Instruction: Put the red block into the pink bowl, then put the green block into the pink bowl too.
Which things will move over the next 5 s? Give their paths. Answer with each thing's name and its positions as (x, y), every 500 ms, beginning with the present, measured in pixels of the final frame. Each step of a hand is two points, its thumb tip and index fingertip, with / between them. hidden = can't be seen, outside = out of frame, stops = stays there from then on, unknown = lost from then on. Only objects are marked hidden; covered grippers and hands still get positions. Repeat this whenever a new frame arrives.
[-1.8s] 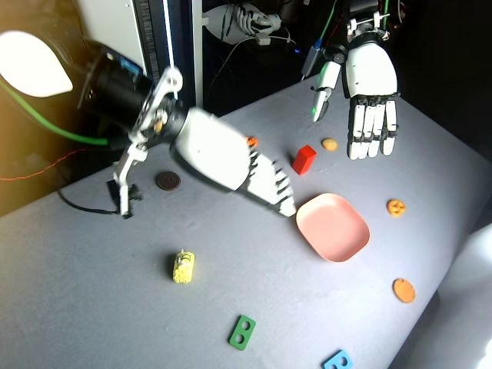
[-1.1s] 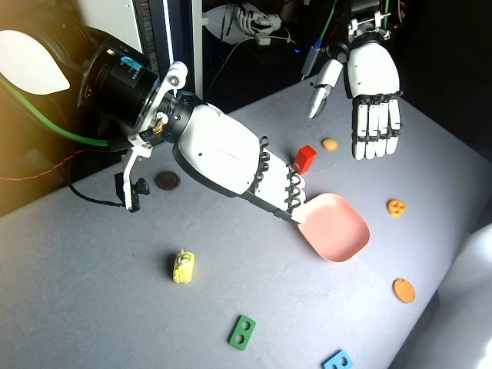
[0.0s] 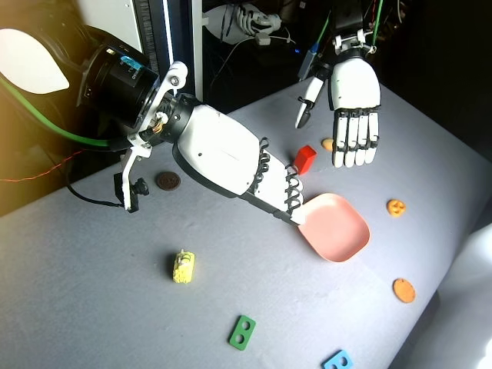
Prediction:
red block: (304, 160) (304, 160) (304, 160) (304, 160) (304, 160) (304, 160) (305, 160) (306, 159) (308, 160) (315, 170) (326, 184)
right robot hand: (298, 127)/(338, 166) (302, 136)/(336, 173) (298, 140)/(329, 176) (295, 144)/(324, 178) (296, 146)/(325, 178) (298, 149)/(325, 178) (299, 149)/(322, 176) (300, 149)/(317, 168) (302, 150)/(316, 167) (310, 158)/(323, 177) (322, 172)/(336, 192)

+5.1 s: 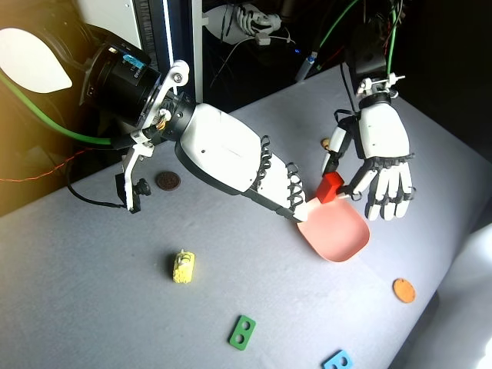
red block: (329, 188) (345, 205) (373, 213) (367, 216) (352, 219) (336, 221) stops
left robot hand: (258, 169)/(299, 184) (258, 169)/(298, 184) (259, 169)/(299, 184) (259, 169)/(299, 184) (259, 169)/(298, 184) (263, 170)/(303, 185) (271, 172)/(315, 186) (275, 174)/(318, 189) (270, 175)/(307, 193) (265, 177)/(297, 198) (263, 177)/(293, 200)
right robot hand: (325, 175)/(339, 195) (341, 192)/(356, 213) (367, 201)/(385, 221) (361, 204)/(378, 224) (355, 206)/(384, 234) (347, 192)/(391, 233) (334, 159)/(376, 202) (325, 132)/(362, 176) (321, 116)/(350, 160) (316, 100)/(337, 143) (315, 97)/(334, 140)

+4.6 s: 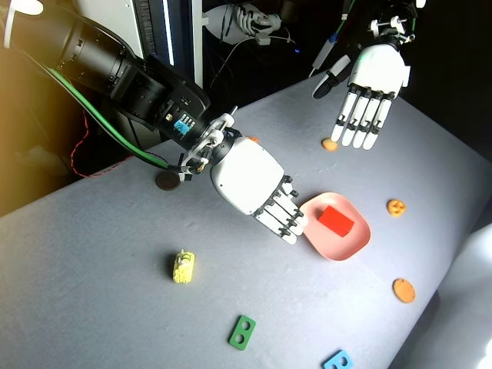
left robot hand: (264, 177)/(294, 199) (262, 178)/(292, 200) (261, 178)/(290, 201) (261, 180)/(286, 201) (262, 181)/(282, 200) (262, 183)/(278, 199) (284, 193)/(299, 208) (311, 205)/(327, 219) (338, 217)/(355, 231) (338, 218)/(355, 232) (338, 213)/(374, 234)

